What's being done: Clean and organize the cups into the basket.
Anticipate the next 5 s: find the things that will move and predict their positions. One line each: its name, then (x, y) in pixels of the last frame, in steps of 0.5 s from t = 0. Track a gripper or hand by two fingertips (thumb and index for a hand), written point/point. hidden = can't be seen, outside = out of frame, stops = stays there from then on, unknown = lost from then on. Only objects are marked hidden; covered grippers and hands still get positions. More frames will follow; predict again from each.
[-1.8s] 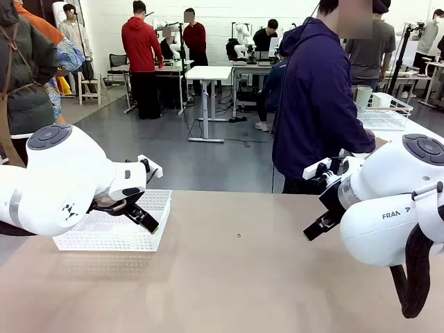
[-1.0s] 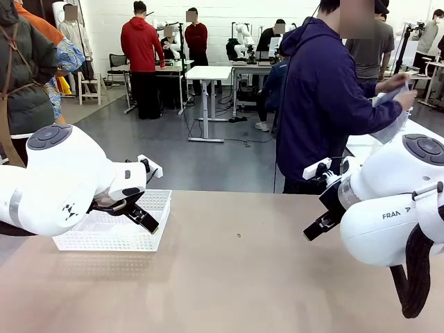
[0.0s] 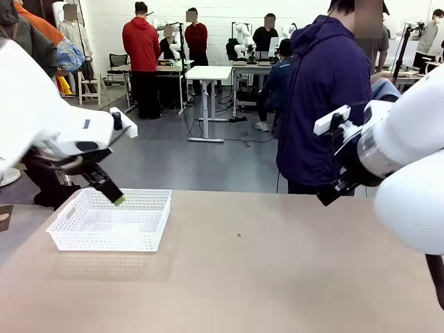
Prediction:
light green cup: hidden hidden (389, 79) hidden hidden hidden hidden hidden hidden (381, 92) (382, 95)
blue cloth: (385, 96) (384, 97) (383, 99) (382, 105) (381, 111) (385, 109) (388, 103) (390, 96) (393, 109) (375, 107) (380, 122)
hand on the left: outside outside outside outside outside (383, 87)/(389, 88) (379, 81)/(385, 83) (398, 85)/(406, 85) (397, 96)/(404, 98) (380, 101)/(386, 105) (393, 112)/(397, 118)
hand on the right: (381, 77)/(390, 76) (379, 74)/(386, 70) (378, 71)/(383, 67) outside outside (371, 85)/(379, 83) outside outside (373, 87)/(382, 81) outside outside
robot's left gripper: (119, 201)/(98, 179) (100, 199)/(81, 173) (98, 184)/(85, 176) (47, 148)/(46, 174) outside outside outside stops
robot's right gripper: (352, 181)/(323, 200) (370, 174)/(336, 197) (359, 181)/(330, 187) (421, 182)/(427, 157) outside outside stops

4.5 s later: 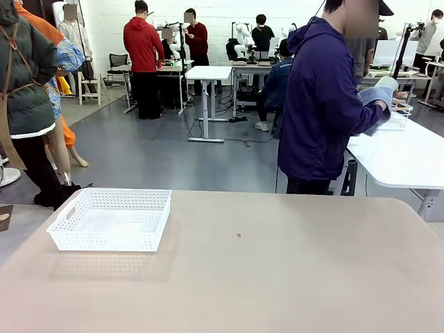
light green cup: (381, 92) (382, 95) (384, 97) (387, 105) (389, 150) (370, 231) (371, 237) stops
blue cloth: (375, 107) (380, 122) (386, 137) (390, 149) (390, 149) (390, 149) (390, 149) (390, 149) (404, 121) (395, 125) (395, 112)
hand on the left: (380, 101)/(386, 105) (393, 112)/(397, 118) (405, 124)/(408, 131) (411, 135)/(414, 142) (386, 159)/(393, 168) (353, 223)/(355, 246) (364, 206)/(359, 228) (401, 144)/(407, 148) (420, 114)/(425, 114) outside outside
hand on the right: outside outside outside (376, 103)/(382, 96) (380, 126)/(387, 123) (381, 138)/(388, 142) (380, 137)/(389, 139) outside (379, 106)/(386, 103) outside outside
robot's left gripper: outside outside outside outside outside outside outside outside outside (24, 170)/outside (35, 212)/(1, 213)

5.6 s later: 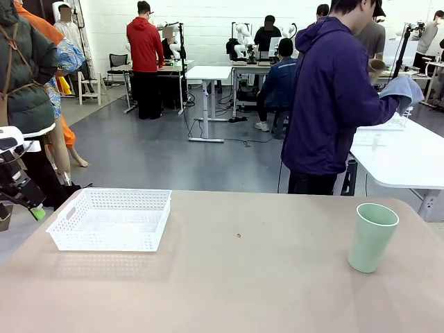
brown cup: (373, 73) hidden hidden hidden hidden hidden hidden (377, 98) (380, 97) (385, 94) (388, 95)
blue cloth: (400, 94) (386, 111) (371, 127) (376, 122) (380, 117) (384, 113) (387, 111) (389, 109) (386, 107) (379, 106) (381, 109)
hand on the right: outside outside outside outside outside outside outside (371, 97)/(384, 88) (378, 98)/(390, 90) (390, 100)/(401, 94) (390, 100)/(398, 97)
robot's left gripper: (39, 217)/(6, 217) (40, 212)/(7, 211) (73, 195)/(40, 193) (84, 198)/(51, 195) (76, 206)/(44, 204) (77, 206)/(45, 204) (72, 211)/(40, 209) stops
robot's right gripper: outside outside outside outside outside outside (433, 251)/outside (404, 243)/(427, 273) (401, 251)/(417, 277) (387, 241)/(400, 265) (380, 233)/(393, 255)

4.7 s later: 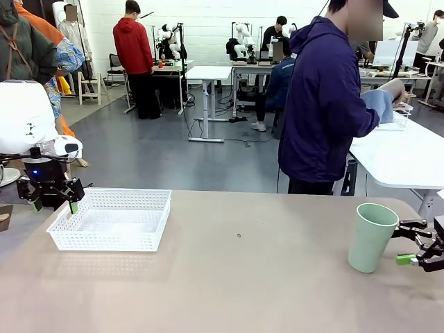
white plastic basket: (112, 220) (112, 220) (112, 220) (112, 220) (112, 220) (112, 220) (112, 220) (112, 221) (124, 221) (154, 223) (188, 227)
light green cup: (371, 237) (371, 237) (371, 237) (370, 237) (368, 237) (367, 237) (366, 237) (367, 237) (375, 217) (395, 169) (393, 175)
brown cup: (387, 94) (388, 95) (389, 97) (390, 104) (391, 111) (398, 93) (388, 103) hidden hidden hidden hidden
blue cloth: (377, 106) (384, 111) (392, 117) (392, 106) (393, 95) (392, 115) (395, 121) (395, 112) (379, 114) (382, 107) (380, 109)
hand on the right: (395, 101)/(405, 95) (387, 100)/(394, 99) (379, 98)/(383, 103) outside outside (387, 95)/(404, 100) (375, 106)/(380, 110) outside outside outside outside
robot's left gripper: (73, 212)/(41, 210) (73, 212)/(41, 210) (73, 212)/(40, 210) (68, 219)/(38, 215) (66, 228)/(36, 224) (67, 237)/(49, 235) (65, 236)/(52, 235) (60, 235)/(58, 235) (65, 236)/(64, 236) (98, 239)/(96, 239) (135, 242)/(133, 242)
robot's right gripper: (383, 236)/(396, 260) (381, 233)/(393, 256) (381, 233)/(393, 256) (373, 236)/(383, 259) (360, 230)/(367, 251) (350, 243)/(351, 246) (349, 239)/(353, 249) (351, 235)/(358, 254) (354, 223)/(361, 241) (379, 160)/(385, 176) (372, 175)/(379, 192)

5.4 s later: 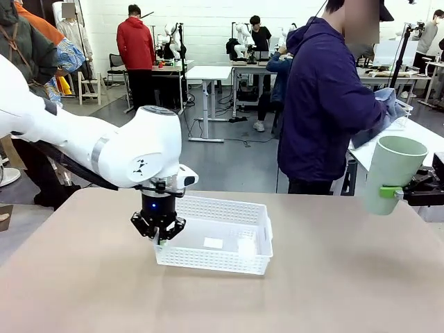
light green cup: (393, 175) (393, 174) (322, 160) (286, 175) (257, 197) (253, 201) (240, 215) (230, 227) (237, 228) (235, 235) (237, 242)
blue cloth: (380, 113) (386, 102) hidden hidden (406, 128) (388, 140) (386, 137) hidden hidden hidden (369, 136)
hand on the left: outside (391, 101)/(399, 99) outside outside outside outside (394, 126)/(399, 130) outside outside outside outside
robot's right gripper: (372, 174)/(379, 191) (372, 174)/(379, 191) (312, 163)/(318, 183) (269, 190)/(275, 213) (258, 198)/(263, 220) (257, 200)/(261, 222) (238, 215)/(239, 234) (231, 229)/(231, 248) (238, 230)/(237, 249) (237, 239)/(236, 258) (234, 231)/(233, 252)

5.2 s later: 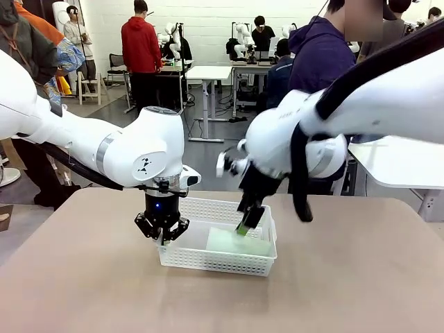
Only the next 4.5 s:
brown cup: hidden hidden hidden hidden (386, 108) (359, 209) (364, 234) stops
blue cloth: (369, 136) hidden hidden hidden (398, 154) (398, 154) (398, 154) (398, 154) (403, 153) (393, 125)
hand on the left: outside outside outside outside (378, 116)/(397, 121) (344, 211)/(352, 228) (346, 231)/(338, 257) (392, 162)/(392, 173) (414, 147)/(418, 155) outside
hand on the right: outside outside outside outside (374, 109)/(401, 116) (384, 126)/(391, 139) (393, 128)/(398, 137) (383, 132)/(390, 136) (384, 129)/(392, 130) outside
robot's right gripper: (241, 213)/(240, 234) (324, 168)/(328, 187) (382, 195)/(395, 215) (401, 199)/(415, 221) (395, 200)/(410, 221) (396, 200)/(410, 221) (396, 200)/(410, 221) (397, 202)/(410, 223) (404, 225)/(414, 245) (381, 230)/(391, 249)

